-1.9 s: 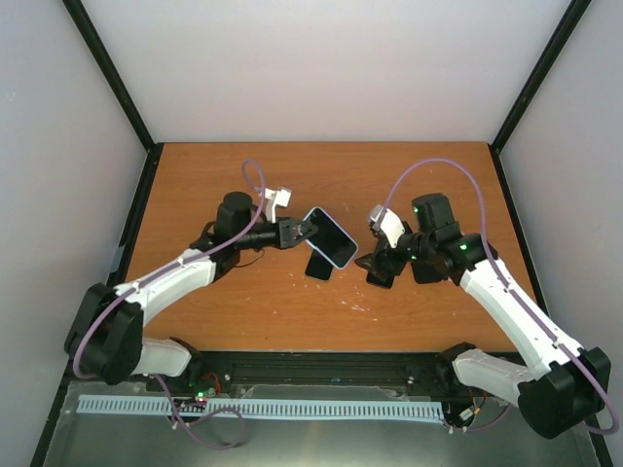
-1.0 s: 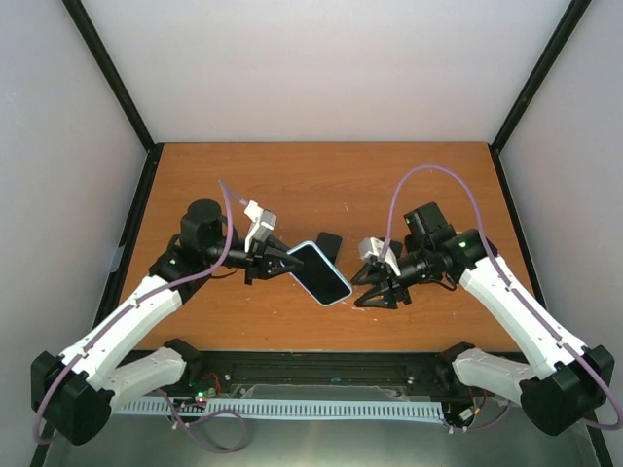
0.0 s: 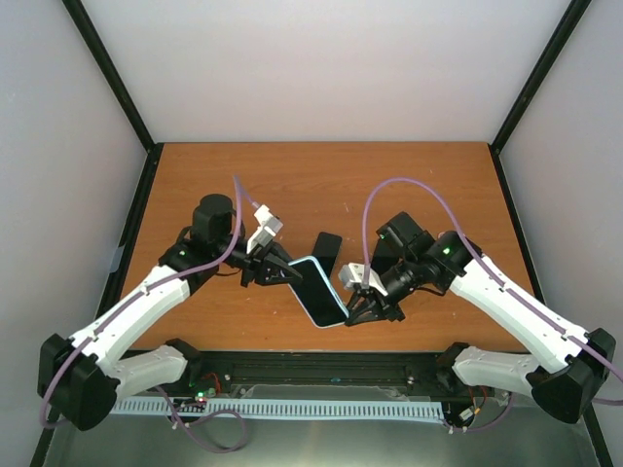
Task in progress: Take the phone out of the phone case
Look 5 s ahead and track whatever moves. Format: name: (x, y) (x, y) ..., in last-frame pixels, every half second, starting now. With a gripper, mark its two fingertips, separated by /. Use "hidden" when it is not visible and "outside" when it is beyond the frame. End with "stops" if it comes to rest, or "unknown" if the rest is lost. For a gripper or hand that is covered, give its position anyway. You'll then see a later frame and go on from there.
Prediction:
black phone: (317, 292) (315, 298) (314, 303) (320, 281) (322, 263) (319, 259) (315, 272) stops
light blue phone case: (317, 292) (315, 298) (314, 303) (320, 281) (322, 263) (319, 259) (315, 272) stops
robot's left gripper: (303, 274)/(302, 277) (305, 279)/(303, 281) (309, 282)/(306, 285) (315, 249)/(314, 252) (311, 236)/(312, 238) (308, 244)/(308, 247) (305, 255)/(304, 259) (305, 256)/(304, 259) (308, 253)/(307, 256) stops
robot's right gripper: (347, 323)/(345, 318) (343, 332)/(340, 327) (333, 279)/(333, 279) (346, 282)/(350, 254) (355, 308)/(352, 285) (352, 294)/(352, 273) (350, 304)/(345, 282) (346, 296)/(344, 283) (344, 281)/(347, 270) (340, 293)/(339, 277) (332, 289)/(332, 276)

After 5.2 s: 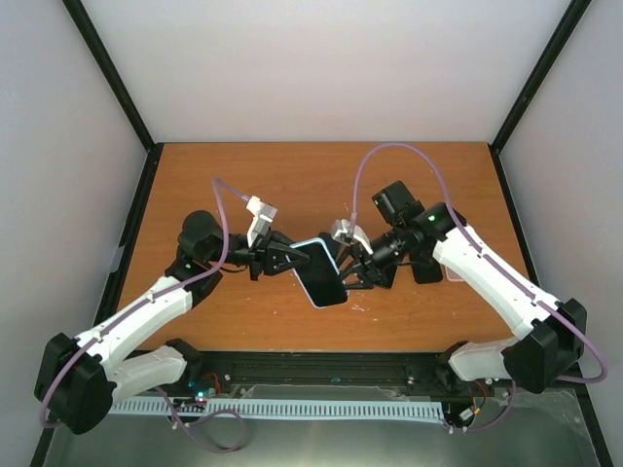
black phone: (318, 273) (326, 259) (335, 244) (347, 234) (365, 231) (371, 228) (374, 228) (374, 228) (374, 227) (371, 226) (352, 221)
light blue phone case: (318, 272) (327, 258) (335, 244) (348, 234) (367, 231) (373, 228) (376, 228) stops
robot's left gripper: (311, 256)/(310, 259) (312, 235)/(313, 248) (284, 216)/(302, 229) (315, 244)/(338, 259) (349, 243)/(370, 259) (361, 240)/(381, 255) (363, 237)/(380, 249) (361, 233)/(379, 247) (355, 231)/(375, 246) (364, 238)/(368, 241) (344, 229)/(346, 231)
robot's right gripper: (332, 287)/(331, 276) (332, 279)/(332, 277) (343, 263)/(343, 262) (362, 242)/(364, 242) (373, 245)/(375, 245) (378, 243)/(380, 243) (377, 243)/(379, 243) (378, 243)/(380, 243) (376, 243)/(378, 244) (373, 241)/(375, 241) (376, 246)/(378, 247)

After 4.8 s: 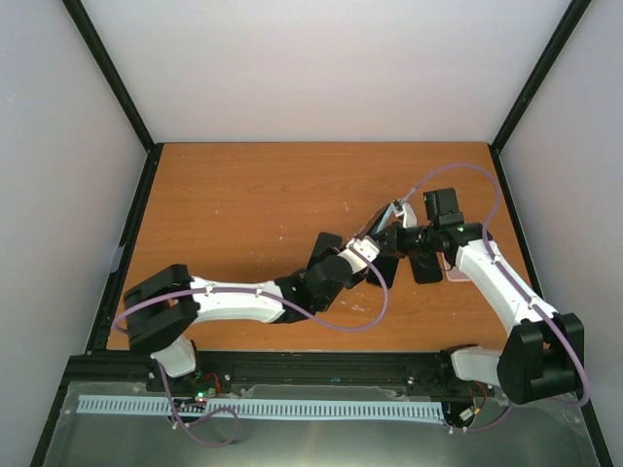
black phone: (368, 230) (321, 203) (297, 227) (272, 252) (263, 257) (259, 263) (261, 269) stops
light blue phone case: (379, 230) (383, 231) (382, 225) (388, 222) (388, 223) (389, 224) (390, 224) (392, 223) (455, 214) (491, 229) (484, 241)
robot's left gripper: (357, 238)/(359, 240) (311, 219)/(314, 220) (290, 239)/(292, 240) (272, 260)/(274, 261) (270, 267)/(272, 268) (261, 276)/(264, 277) (285, 275)/(293, 279) (283, 257)/(307, 265) (292, 250)/(317, 262) (298, 263)/(320, 277) (299, 266)/(319, 280)
robot's right gripper: (370, 244)/(371, 244) (386, 247)/(388, 247) (389, 242)/(390, 241) (396, 239)/(398, 238) (396, 240)/(397, 239) (395, 240)/(397, 240) (397, 240)/(398, 240) (400, 240)/(402, 240) (463, 225)/(465, 225) (501, 245)/(503, 245) (492, 254)/(495, 254)

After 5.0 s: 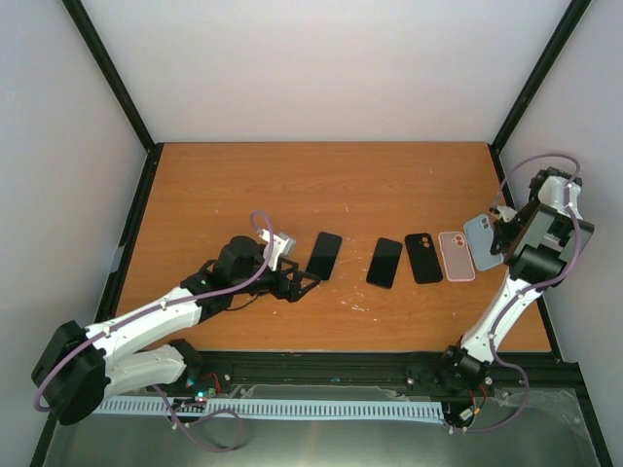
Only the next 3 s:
robot's left gripper: (298, 266)/(319, 280) (298, 267)/(319, 281) (300, 270)/(320, 284) (299, 269)/(320, 282) (288, 262)/(314, 274) (255, 221)/(290, 229) (195, 168)/(240, 168)
robot's right gripper: (491, 254)/(494, 254) (479, 261)/(486, 262) (470, 260)/(474, 262) (468, 255)/(484, 260) (477, 254)/(507, 256) (460, 222)/(495, 214) (475, 169)/(519, 170)

